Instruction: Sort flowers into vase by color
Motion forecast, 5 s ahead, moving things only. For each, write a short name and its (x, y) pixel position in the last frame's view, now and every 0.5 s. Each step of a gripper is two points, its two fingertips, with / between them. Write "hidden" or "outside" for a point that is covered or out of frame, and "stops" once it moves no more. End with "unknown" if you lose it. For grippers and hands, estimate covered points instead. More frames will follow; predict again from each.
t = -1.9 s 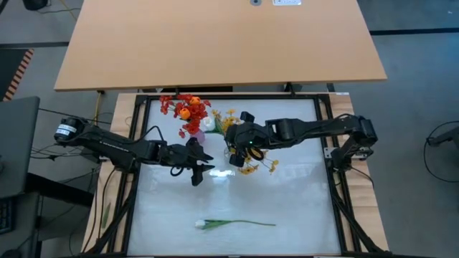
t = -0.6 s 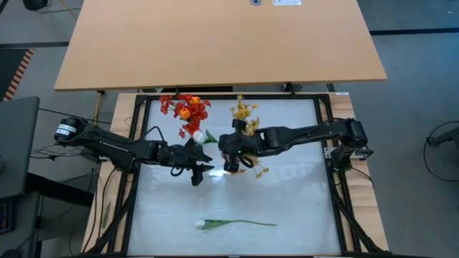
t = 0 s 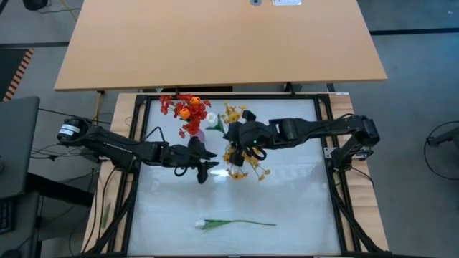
white tulip: (226, 139) (224, 136) (224, 137) (222, 142) (219, 143) (224, 146) (223, 148) stops
white tulip: (232, 223) (232, 223) (232, 223) (232, 223) (232, 223) (232, 223) (232, 223) (232, 223) (232, 223) (232, 225) (235, 202)
robot's left gripper: (217, 156)/(219, 162) (225, 150)/(230, 159) (227, 145)/(233, 157) (229, 142)/(235, 154) (229, 142)/(234, 154) (224, 144)/(229, 156) (213, 150)/(216, 164) (199, 171)/(196, 186) (195, 180)/(191, 195) (190, 184)/(187, 199) (187, 184)/(185, 199)
robot's right gripper: (224, 137)/(225, 136) (224, 135)/(224, 134) (225, 136)/(225, 136) (223, 140)/(223, 139) (222, 143)/(223, 143) (227, 148)/(230, 140) (232, 168)/(232, 155) (247, 238)/(245, 222) (232, 235)/(233, 222) (232, 229)/(234, 217) (236, 226)/(236, 226)

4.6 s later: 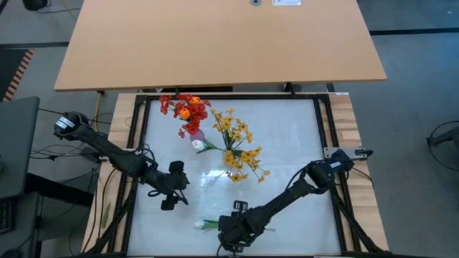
white tulip: (232, 225) (236, 196) (240, 166) (237, 148) (232, 133) (229, 130) (227, 132) (225, 133) stops
robot's left gripper: (190, 184)/(187, 199) (186, 183)/(185, 198) (189, 177)/(191, 191) (192, 172)/(197, 185) (192, 170)/(197, 182) (191, 169)/(198, 180) (191, 169)/(198, 179) (191, 168)/(197, 180) stops
robot's right gripper: (231, 228)/(233, 219) (236, 225)/(236, 225) (229, 184)/(229, 184) (229, 119)/(229, 119) (219, 123)/(220, 123) (227, 127)/(227, 127) (223, 130)/(223, 130) (223, 130)/(223, 130) (223, 135)/(223, 133) (225, 134)/(228, 127) (233, 136)/(236, 126)

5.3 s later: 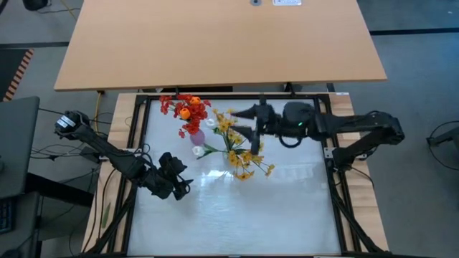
white tulip: (223, 138) (223, 139) (223, 139) (223, 143) (223, 147) (223, 146) (222, 145) (222, 145) (222, 147) stops
yellow flower bunch: (247, 161) (247, 161) (247, 161) (247, 162) (247, 162) (247, 162) (247, 162) (244, 165) (241, 169) (237, 173) (237, 173)
robot's right gripper: (229, 129)/(232, 118) (200, 123)/(202, 115) (206, 125)/(207, 124) (205, 116)/(206, 115) (214, 148)/(215, 132) (217, 154)/(219, 138) (212, 148)/(215, 133) (214, 140)/(215, 139) (219, 144)/(220, 143) (222, 146)/(224, 139) (242, 154)/(243, 140)

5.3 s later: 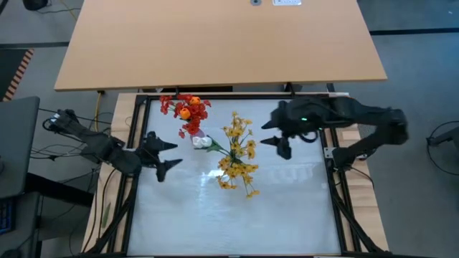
robot's left gripper: (179, 147)/(183, 160) (176, 145)/(176, 153) (176, 138)/(176, 138) (179, 146)/(179, 146) stops
robot's right gripper: (259, 143)/(261, 130) (272, 143)/(272, 136) (276, 133)/(276, 133) (278, 136)/(278, 136) (281, 131)/(281, 131) (283, 129)/(283, 129) (278, 137)/(278, 137) (279, 132)/(279, 132) (280, 131)/(280, 130) (281, 135)/(281, 133) (281, 136)/(281, 134)

